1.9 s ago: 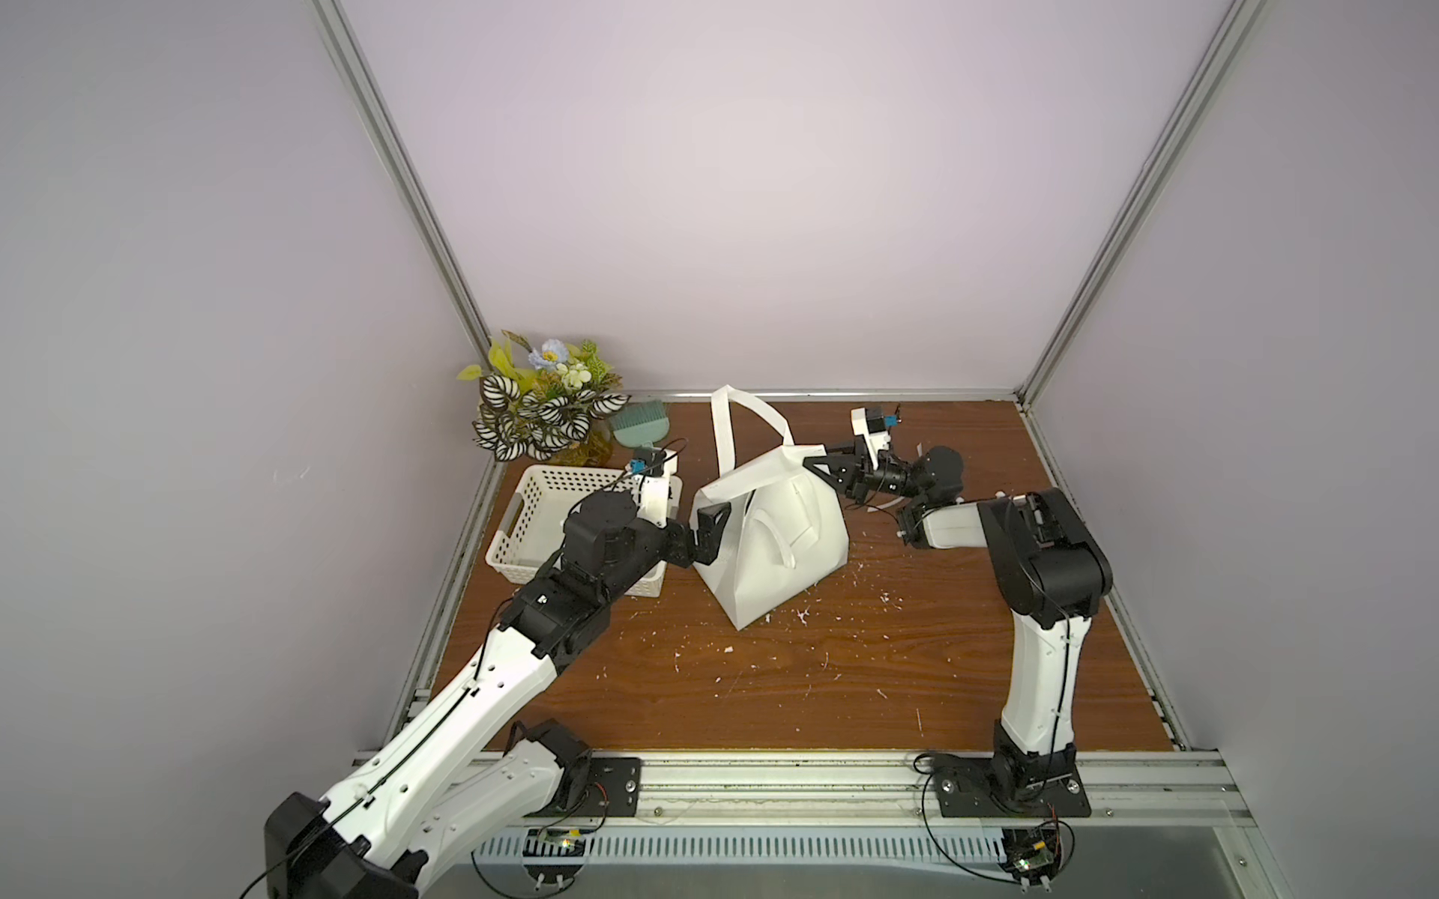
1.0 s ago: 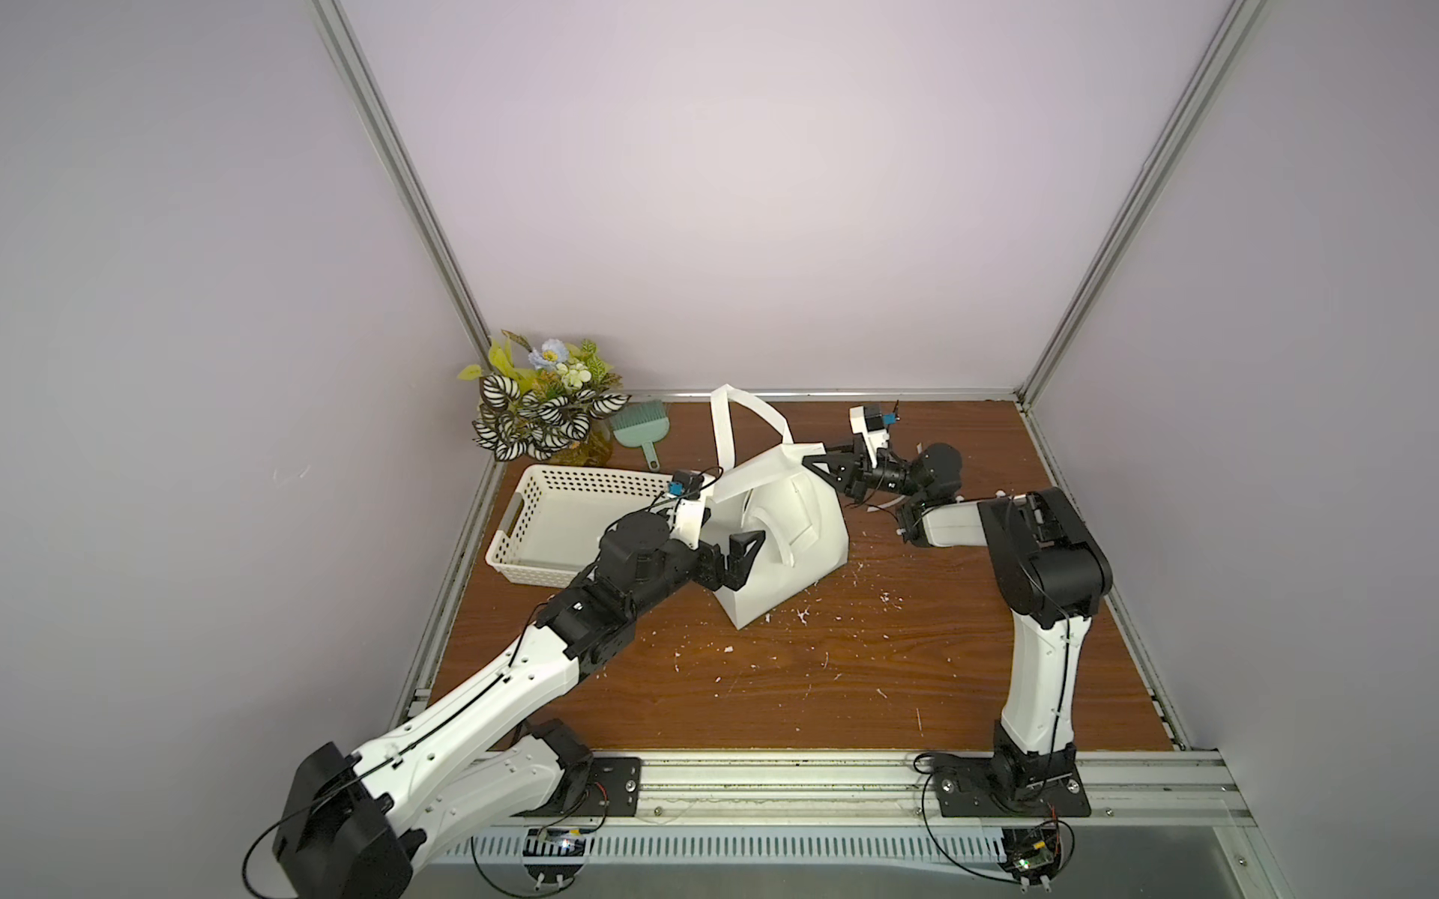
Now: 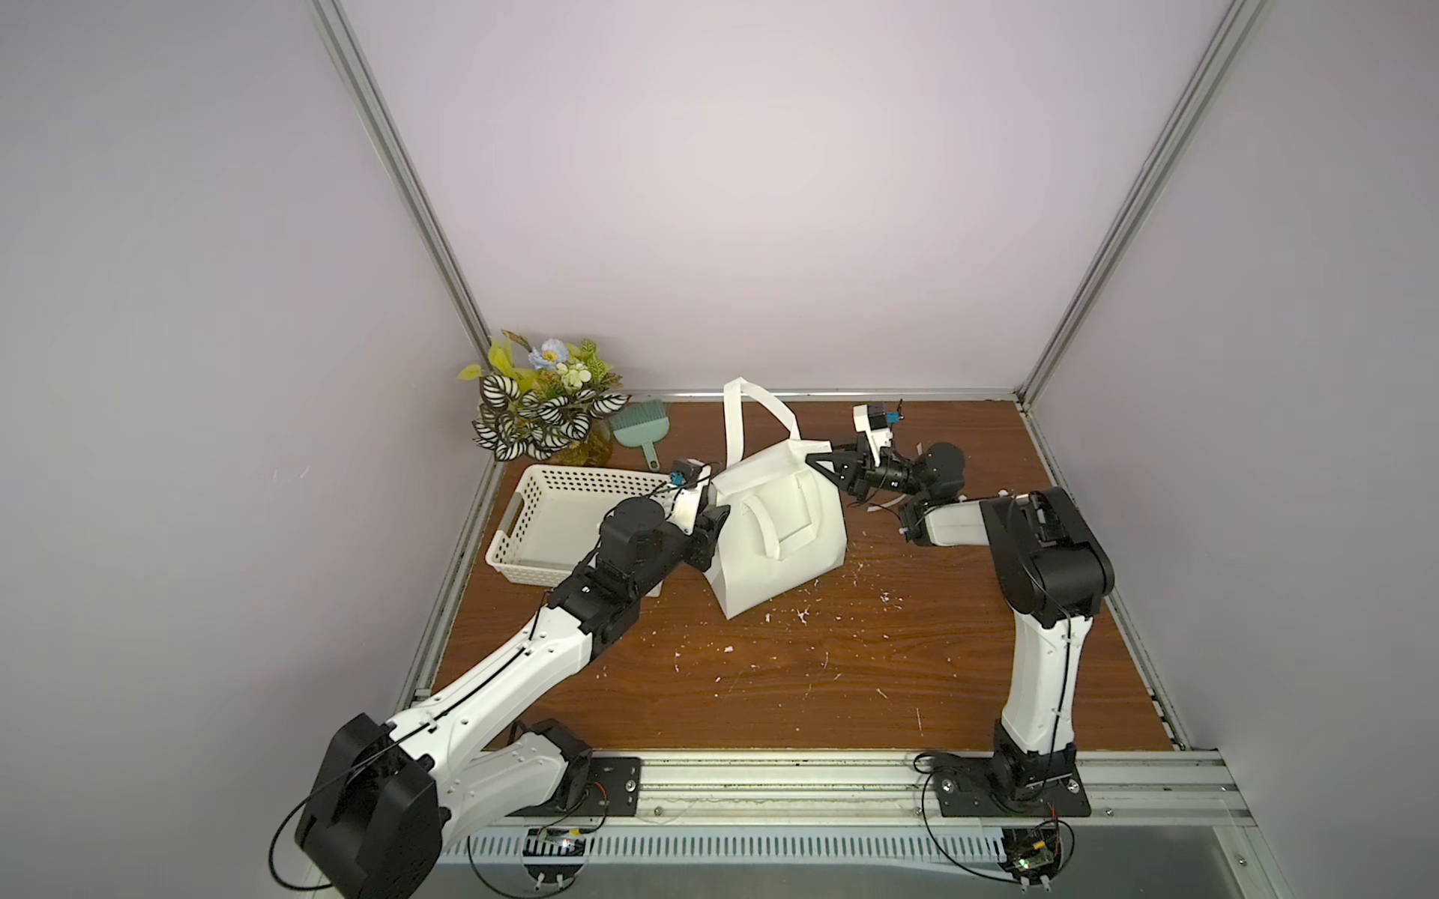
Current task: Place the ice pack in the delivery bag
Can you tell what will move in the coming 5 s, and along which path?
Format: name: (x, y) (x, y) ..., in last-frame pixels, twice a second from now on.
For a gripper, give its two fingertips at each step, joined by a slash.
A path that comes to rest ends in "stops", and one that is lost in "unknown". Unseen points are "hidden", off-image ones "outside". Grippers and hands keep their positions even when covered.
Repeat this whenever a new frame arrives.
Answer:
robot's right gripper: (807, 460)/(807, 453) (807, 460)/(807, 453) (806, 461)/(807, 455) (807, 460)/(807, 458) (819, 471)/(820, 453) (849, 432)/(861, 405) (767, 462)/(770, 440) (750, 482)/(751, 458) (743, 484)/(743, 466) (738, 487)/(738, 478) (735, 499)/(736, 478)

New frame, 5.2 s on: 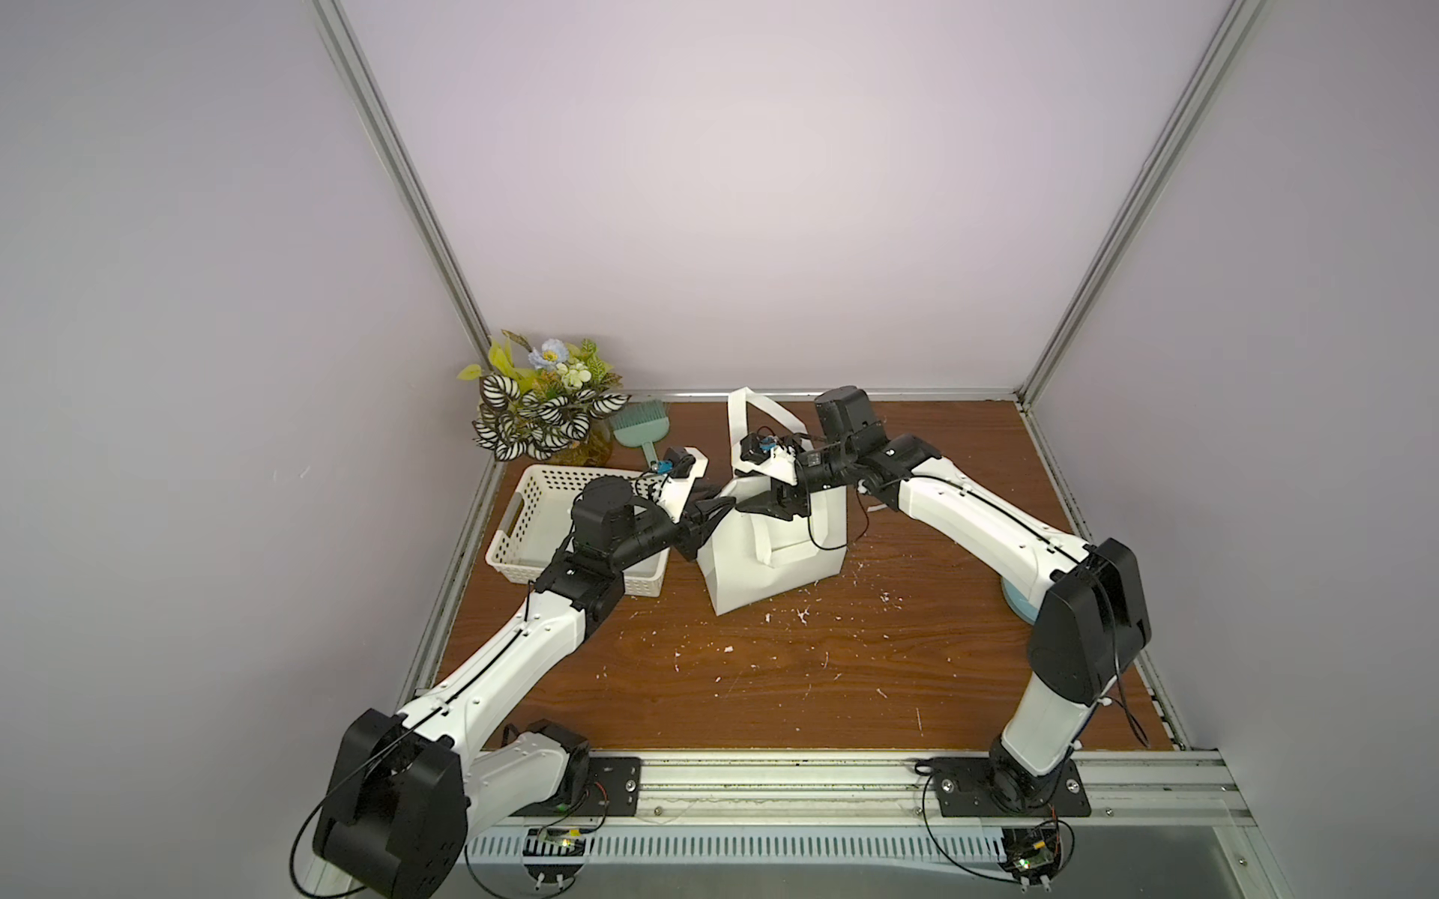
robot's left gripper: (721, 489)/(733, 500) (724, 481)/(733, 489) (728, 484)/(729, 485) (727, 487)/(728, 487) (727, 488)/(728, 488) (713, 470)/(738, 493) (607, 458)/(669, 462) (538, 540)/(593, 526) (551, 524)/(606, 515) stops
robot's right gripper: (738, 504)/(739, 470) (780, 486)/(785, 454) (768, 477)/(772, 447) (761, 473)/(766, 447) (769, 476)/(778, 446) (833, 475)/(868, 428) (923, 493)/(983, 482) (939, 525)/(996, 527) stops

